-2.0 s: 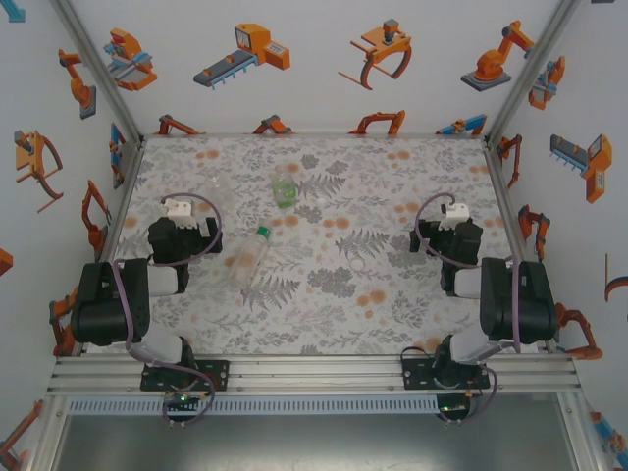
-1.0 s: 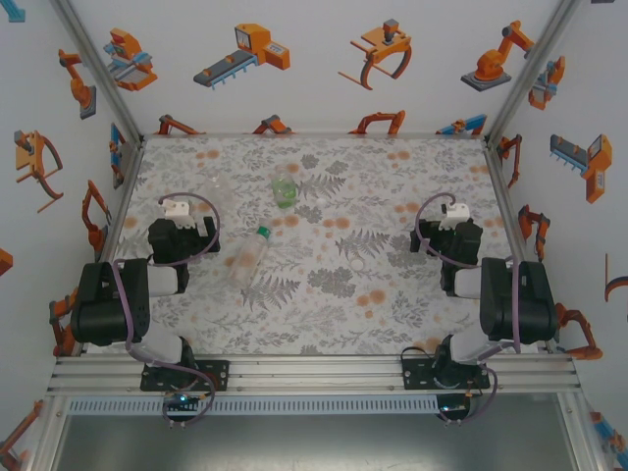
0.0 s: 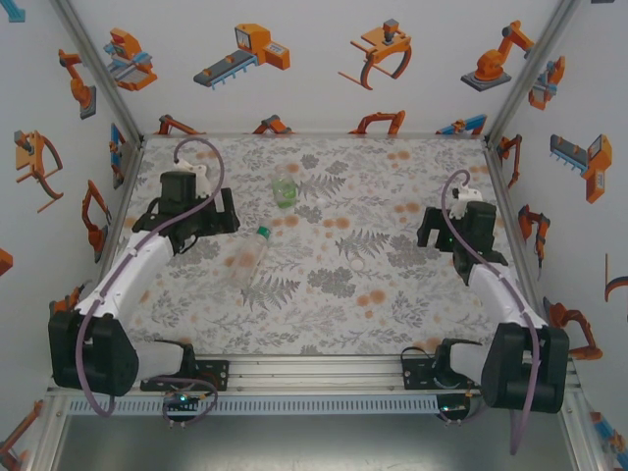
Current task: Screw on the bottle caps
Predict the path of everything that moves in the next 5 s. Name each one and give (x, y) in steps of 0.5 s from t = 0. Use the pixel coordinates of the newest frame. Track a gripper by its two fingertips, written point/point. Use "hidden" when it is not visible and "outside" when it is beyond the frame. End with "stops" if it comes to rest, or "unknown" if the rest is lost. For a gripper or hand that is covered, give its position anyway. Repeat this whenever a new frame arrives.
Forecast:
clear bottle with green label: (249, 257) (249, 257) (249, 257) (249, 257) (249, 257) (248, 249) (244, 232) (242, 220) (240, 216) stops
robot's left gripper: (207, 211)/(236, 207) (237, 246)/(266, 249) (237, 249)/(266, 255) (242, 251)/(266, 257) (245, 252)/(264, 256) (247, 247)/(265, 251) (244, 227)/(261, 229) (237, 212)/(255, 214) (234, 211)/(252, 213) (231, 210)/(249, 212) (229, 208)/(247, 211)
robot's right gripper: (424, 217)/(454, 221) (423, 225)/(453, 229) (421, 229)/(450, 234) (421, 233)/(449, 238) (420, 235)/(449, 241) (417, 236)/(443, 241) (379, 242)/(406, 242) (357, 240)/(381, 243) (342, 244)/(364, 246) stops

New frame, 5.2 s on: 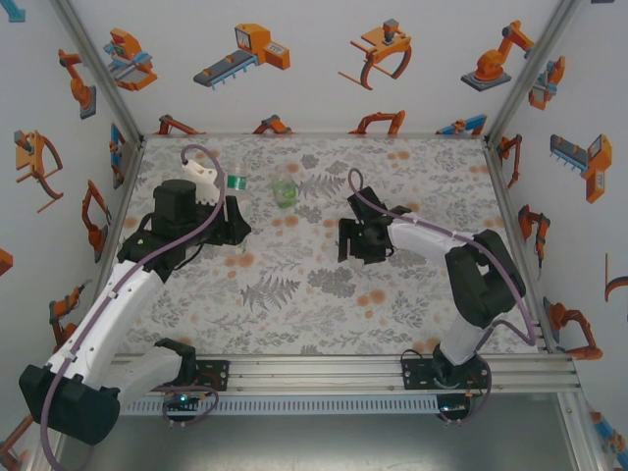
robot's right gripper: (342, 245)/(362, 248) (344, 249)/(360, 251) (342, 250)/(347, 251) (352, 248)/(356, 250) (365, 250)/(369, 253) (372, 247)/(385, 254) (366, 244)/(383, 247) (362, 248)/(380, 250) (361, 248)/(377, 250) stops

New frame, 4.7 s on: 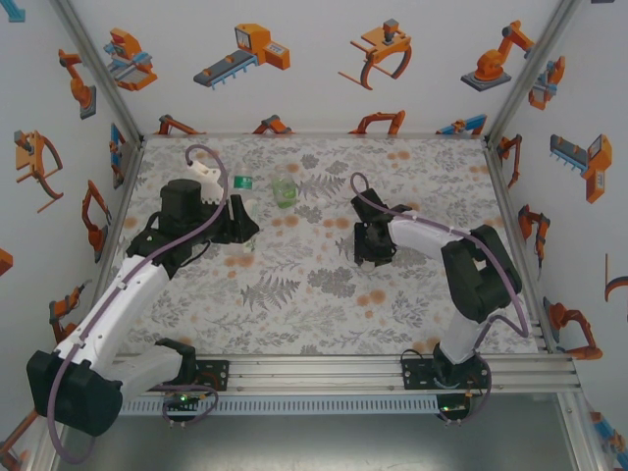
clear bottle with green label: (243, 214) (246, 213) (249, 213) (259, 220) (275, 235) (279, 247) (284, 258) (288, 266) stops
white bottle cap: (368, 266) (368, 266) (368, 267) (370, 263) (371, 254) (363, 252) (355, 250) (348, 253) (344, 258) stops
robot's left gripper: (237, 210)/(254, 211) (240, 208)/(257, 210) (243, 208)/(259, 209) (255, 213)/(270, 218) (279, 225)/(292, 239) (294, 236)/(302, 256) (294, 248)/(298, 270) (299, 256)/(299, 280) stops
robot's right gripper: (360, 249)/(374, 250) (359, 252)/(374, 252) (359, 252)/(373, 252) (360, 250)/(373, 249) (361, 234)/(374, 231) (350, 236)/(359, 228) (350, 241)/(355, 225) (345, 252)/(345, 235) (339, 256)/(338, 240) (338, 258)/(338, 241) (334, 259)/(335, 242)

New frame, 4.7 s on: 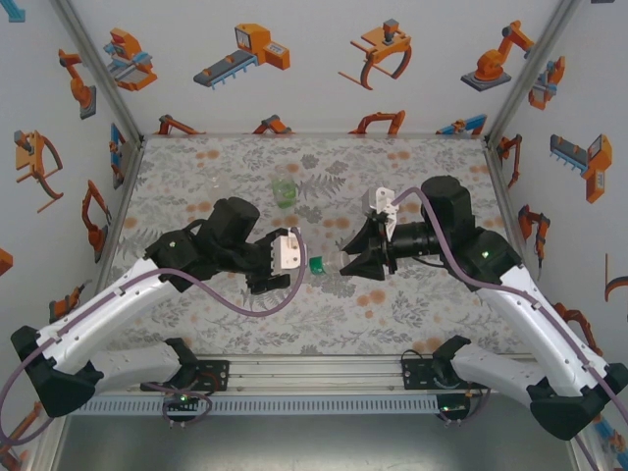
white bottle cap: (343, 261) (343, 260) (342, 259) (341, 263) (338, 268) (336, 273) (335, 274) (332, 268) (330, 262) (330, 258) (333, 255)
robot's left gripper: (300, 257)/(300, 281) (297, 256)/(298, 280) (300, 257)/(301, 281) (301, 258)/(301, 282) (299, 262)/(298, 285) (299, 269)/(297, 292) (295, 270)/(293, 293) (292, 267)/(291, 290) (292, 259)/(292, 282) (301, 242)/(302, 265) (304, 252)/(304, 274)
robot's right gripper: (337, 259)/(337, 242) (333, 259)/(335, 242) (334, 260)/(335, 242) (334, 263)/(335, 246) (329, 269)/(330, 251) (325, 278)/(326, 260) (319, 274)/(323, 260) (318, 257)/(327, 260) (325, 248)/(331, 258) (340, 214)/(355, 227) (348, 226)/(359, 213)

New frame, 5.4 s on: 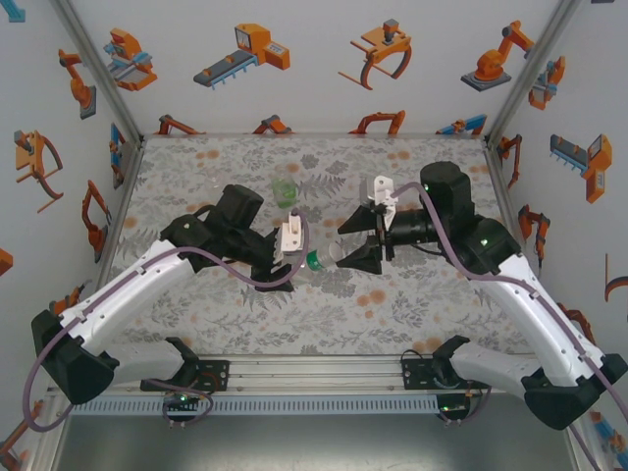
clear bottle with green label: (291, 270) (291, 269) (291, 267) (291, 264) (292, 261) (294, 264) (294, 267) (294, 267) (294, 263) (294, 256) (296, 254)
white bottle cap: (336, 252) (335, 251) (335, 249) (332, 246) (333, 244) (337, 248) (339, 252) (339, 251) (337, 244) (333, 232) (333, 231)
robot's left gripper: (305, 260)/(304, 281) (306, 261)/(305, 282) (305, 262)/(304, 283) (302, 249)/(304, 270) (304, 246)/(306, 268) (309, 253)/(309, 276) (311, 256)/(310, 278) (311, 256)/(310, 278) (308, 251)/(309, 273) (306, 241)/(309, 263) (306, 245)/(309, 267)
robot's right gripper: (334, 251)/(334, 224) (329, 258)/(327, 235) (327, 254)/(326, 236) (328, 221)/(338, 225) (330, 208)/(348, 216) (331, 244)/(336, 216) (329, 255)/(329, 230) (328, 252)/(329, 235) (329, 232)/(338, 228) (332, 219)/(341, 225) (328, 205)/(345, 215)

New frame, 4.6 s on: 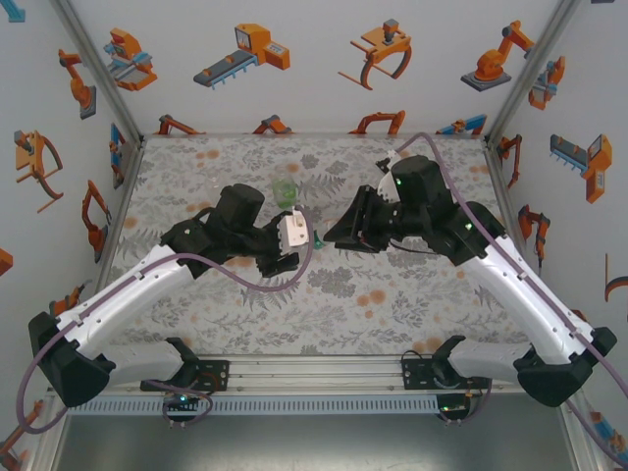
clear bottle with green label: (294, 254) (297, 254) (299, 254) (302, 253) (306, 252) (312, 249) (354, 207) (385, 175) (395, 175) stops
white bottle cap: (332, 230) (333, 231) (335, 232) (337, 230) (338, 227) (341, 223) (373, 182) (397, 151) (405, 149) stops
robot's left gripper: (306, 240)/(309, 262) (306, 245)/(309, 267) (306, 244)/(310, 265) (307, 240)/(310, 261) (307, 238)/(311, 259) (302, 227)/(311, 259) (275, 209)/(296, 231) (249, 204)/(275, 214) stops
robot's right gripper: (332, 217)/(341, 224) (325, 206)/(343, 216) (324, 212)/(339, 220) (322, 212)/(337, 220) (322, 213)/(335, 220) (329, 210)/(343, 215) (364, 169)/(379, 171) (391, 138)/(405, 139) (398, 141)/(412, 141) (396, 140)/(415, 140) (399, 131)/(419, 130)

